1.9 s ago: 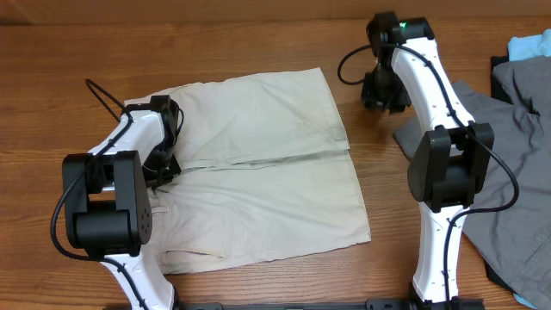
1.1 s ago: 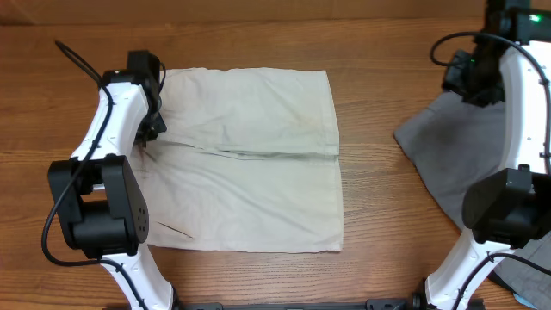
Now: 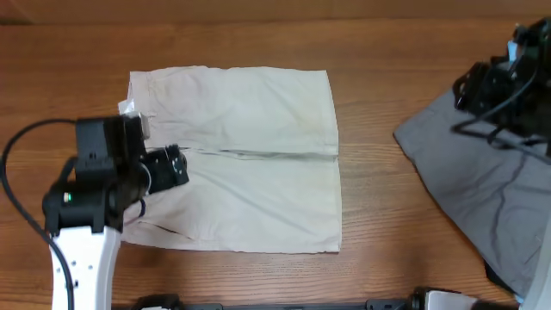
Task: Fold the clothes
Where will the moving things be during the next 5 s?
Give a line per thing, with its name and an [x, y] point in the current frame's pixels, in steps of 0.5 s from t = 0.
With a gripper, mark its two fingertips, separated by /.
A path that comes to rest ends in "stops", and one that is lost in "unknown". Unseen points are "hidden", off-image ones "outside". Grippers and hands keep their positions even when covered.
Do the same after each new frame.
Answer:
beige shorts: [231, 160] [231, 160] [231, 160] [231, 160] [231, 160] [227, 160] [226, 159] [226, 159] [226, 159] [226, 159] [228, 148]
robot's left gripper: [145, 173]/[184, 161] [141, 225]/[181, 199] [117, 259]/[139, 217] [119, 252]/[128, 227] [129, 239]/[130, 235] [115, 220]/[116, 219] [117, 218]/[118, 217] [119, 219]/[119, 219] [119, 220]/[119, 218] [119, 219]/[119, 218] [125, 229]/[126, 228]
robot's right gripper: [452, 90]/[482, 101] [386, 183]/[423, 200] [348, 206]/[384, 219] [353, 199]/[387, 225] [353, 198]/[385, 225] [326, 202]/[354, 237] [306, 229]/[325, 267] [318, 236]/[329, 265] [318, 244]/[325, 264] [321, 252]/[322, 255] [344, 205]/[344, 206]

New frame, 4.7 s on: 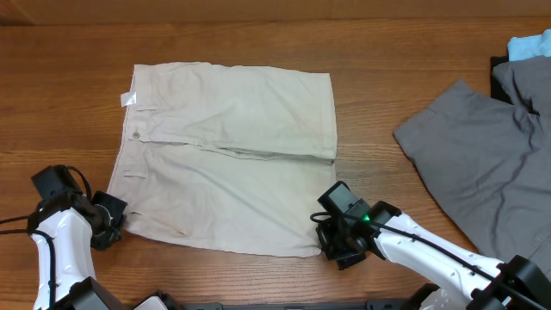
beige shorts: [226, 159] [229, 141] [231, 122] [235, 111] [238, 107] [239, 106] [241, 106] [241, 106] [241, 106] [238, 109] [229, 126]
robot's left gripper: [121, 222]/[121, 221] [118, 215]/[119, 214] [105, 150]/[106, 149] [111, 116]/[112, 116] [125, 112]/[126, 111] [127, 90]/[127, 89] [130, 91]/[133, 86] [131, 103]/[155, 78] [163, 129]/[193, 108] [168, 147]/[198, 126] [159, 167]/[192, 147]
robot's right gripper: [324, 251]/[325, 251] [351, 158]/[351, 158] [351, 93]/[351, 93] [351, 61]/[351, 61] [342, 53]/[342, 53] [340, 48]/[341, 48] [337, 46]/[339, 46] [345, 48]/[381, 62] [329, 103]/[363, 114] [311, 123]/[340, 129] [348, 147]/[349, 148]

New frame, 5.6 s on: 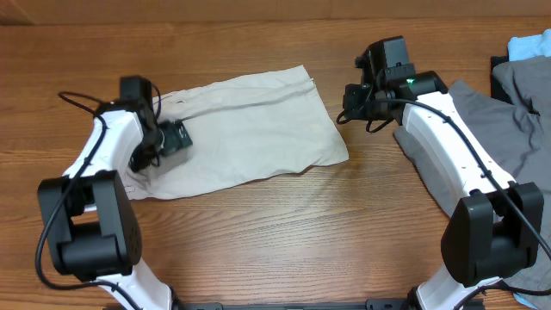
robot's left gripper: [149, 165]/[184, 146] [154, 128]/[186, 109] [164, 123]/[195, 106] [167, 120]/[198, 103] [169, 92]/[197, 72] [132, 149]/[160, 121] [102, 176]/[133, 146] [102, 178]/[137, 156] [123, 161]/[139, 152] [134, 164]/[135, 163] [123, 126]/[124, 125]
robot's right gripper: [346, 108]/[350, 108] [307, 122]/[314, 120] [296, 104]/[309, 101] [291, 86]/[306, 82] [290, 85]/[322, 81] [319, 62]/[359, 63] [354, 75]/[398, 79] [371, 62]/[420, 70] [373, 96]/[422, 104] [363, 96]/[403, 100] [265, 135]/[267, 134]

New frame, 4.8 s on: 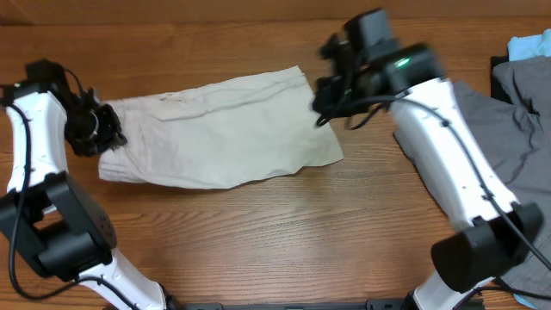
beige shorts: [222, 132] [224, 127] [231, 123] [232, 128] [237, 131] [252, 133] [265, 134] [268, 141] [268, 142] [268, 142] [266, 164]
robot's left gripper: [123, 143]/[125, 142] [146, 117]/[148, 116] [163, 103]/[164, 103] [174, 94]/[175, 93] [178, 100]/[180, 100] [210, 97]/[212, 96] [251, 108]/[255, 107] [256, 115]/[269, 116] [239, 88]/[260, 90] [238, 102]/[262, 103] [222, 139]/[246, 140]
robot's right gripper: [312, 110]/[315, 110] [236, 152]/[237, 152] [226, 163]/[227, 163] [196, 177]/[198, 176] [261, 153]/[262, 153] [318, 165]/[319, 165] [317, 165]/[319, 165] [317, 165]/[319, 165] [346, 150]/[346, 150] [303, 137]/[306, 137] [316, 190]/[321, 191]

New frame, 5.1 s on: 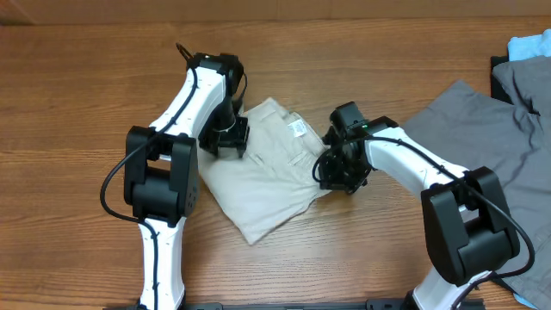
beige shorts: [265, 169] [267, 170] [266, 170] [269, 172] [191, 138] [118, 142] [98, 133] [78, 123] [58, 114] [61, 124] [64, 134]
robot's left gripper: [219, 153]/[242, 154] [225, 121]/[262, 120] [225, 130]/[259, 131] [249, 142]/[250, 142] [145, 130]/[146, 129] [76, 157]/[76, 156] [43, 174]/[44, 173] [50, 165]/[51, 164] [15, 97]/[16, 96] [32, 116]/[33, 114] [13, 122]/[35, 100]
robot's right gripper: [322, 188]/[328, 188] [340, 170]/[356, 172] [340, 173]/[358, 175] [339, 174]/[361, 176] [360, 167]/[384, 173] stops

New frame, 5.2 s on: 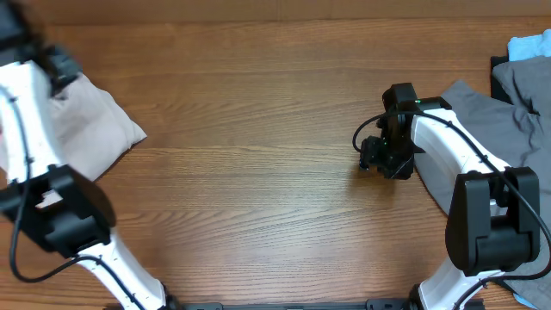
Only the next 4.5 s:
beige shorts: [65, 138] [65, 139] [65, 139] [64, 139] [61, 137] [56, 135] stops
robot's left gripper: [63, 82]/[72, 76] [164, 122]/[164, 122] [130, 147]/[130, 147] [108, 173]/[108, 172] [90, 170]/[90, 170] [78, 169]/[79, 168] [88, 124]/[99, 118] [178, 118]/[222, 115] [156, 98]/[209, 97] [129, 160]/[183, 154]
robot's right gripper: [361, 170]/[385, 176] [362, 174]/[387, 180] [362, 175]/[387, 180] [362, 175]/[387, 180] [362, 175]/[387, 180] [362, 175]/[387, 180] [359, 155]/[387, 161] [357, 112]/[397, 121] [380, 96]/[424, 106] [395, 138]/[442, 147]

